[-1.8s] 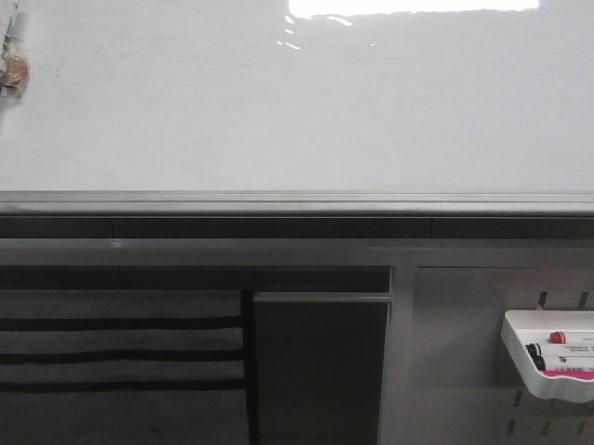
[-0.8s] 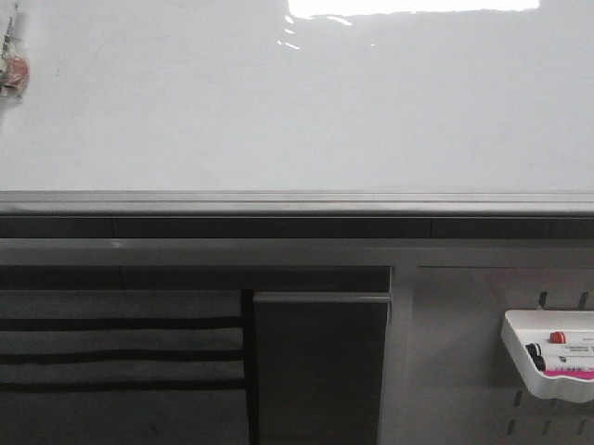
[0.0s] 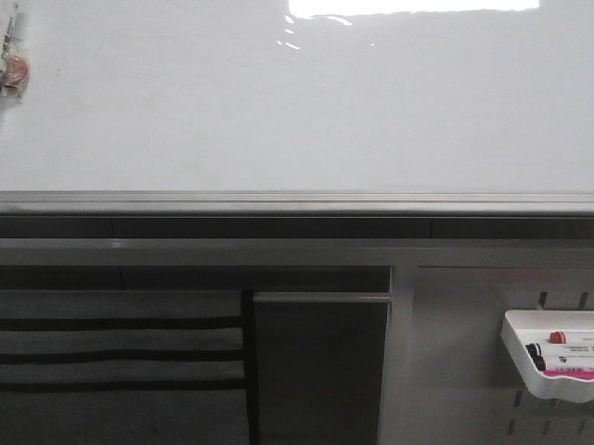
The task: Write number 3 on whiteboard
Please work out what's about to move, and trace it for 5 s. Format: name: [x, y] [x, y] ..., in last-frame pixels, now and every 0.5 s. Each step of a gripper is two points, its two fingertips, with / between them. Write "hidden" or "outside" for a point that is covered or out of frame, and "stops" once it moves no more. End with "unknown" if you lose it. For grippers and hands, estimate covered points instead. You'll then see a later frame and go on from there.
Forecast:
black marker with taped red magnet: [9, 56] [9, 56] [9, 56] [9, 56] [9, 56] [9, 56] [9, 56] [11, 52] [13, 46] [6, 25] [24, 13]
left gripper: outside outside outside outside outside outside [19, 102]/[16, 78] [34, 97]/[14, 75] [39, 87]/[17, 84] outside outside

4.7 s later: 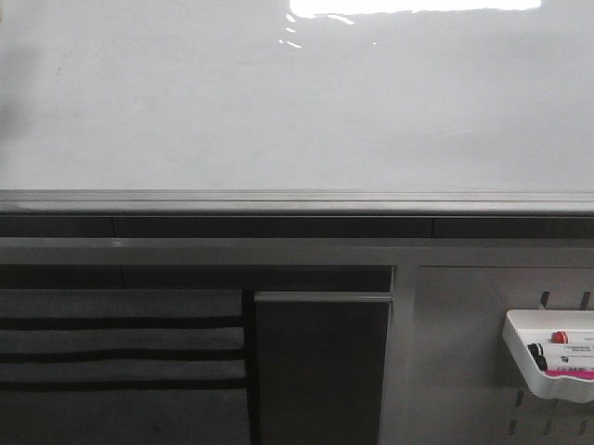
black marker with taped red magnet: [0, 11] [43, 14] [86, 16] [121, 19] [121, 19] hidden hidden hidden [564, 35] [516, 18] [420, 30]
right gripper: outside outside outside outside [237, 3]/[244, 0] outside outside outside outside outside [421, 15]/[448, 15]

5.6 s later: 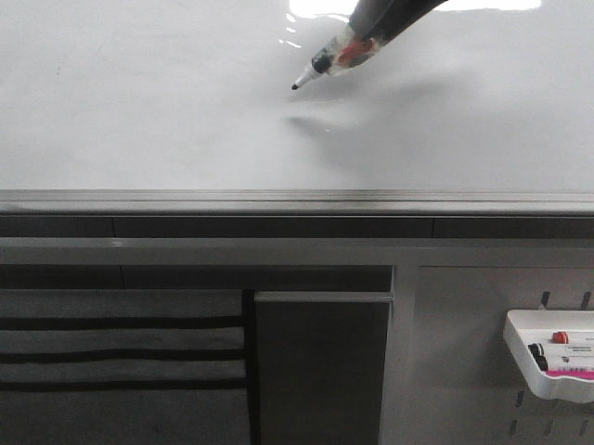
black marker with taped red magnet: [353, 44] [345, 20] [348, 64] [348, 110] [363, 97] [371, 70] [360, 38] hidden [270, 2] [232, 2] [234, 3]
left gripper: outside outside outside outside outside outside [11, 14]/[2, 2] [145, 20]/[123, 2] [241, 24]/[217, 3] [229, 6]/[209, 0] [229, 6]/[208, 0]
right gripper: [356, 30]/[382, 37] [351, 6]/[373, 14] [355, 50]/[379, 54] [351, 102]/[375, 105] [382, 89]/[405, 92] [421, 57]/[443, 60] [418, 27]/[442, 29] outside outside outside outside

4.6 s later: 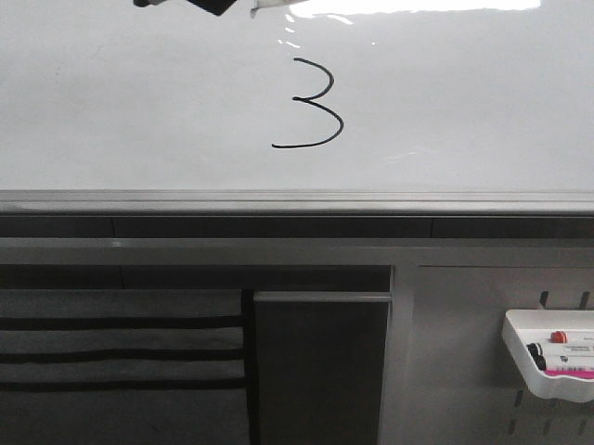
black marker with taped red magnet: [232, 2] [235, 3] [213, 3] [104, 8] [29, 34] [26, 58] [25, 64] stops
left gripper: [228, 5]/[208, 0] [229, 6]/[208, 0] [209, 6]/[190, 0] [105, 18]/[90, 10] [32, 59]/[15, 52] [50, 84]/[25, 80] [51, 102]/[19, 67] outside outside outside outside

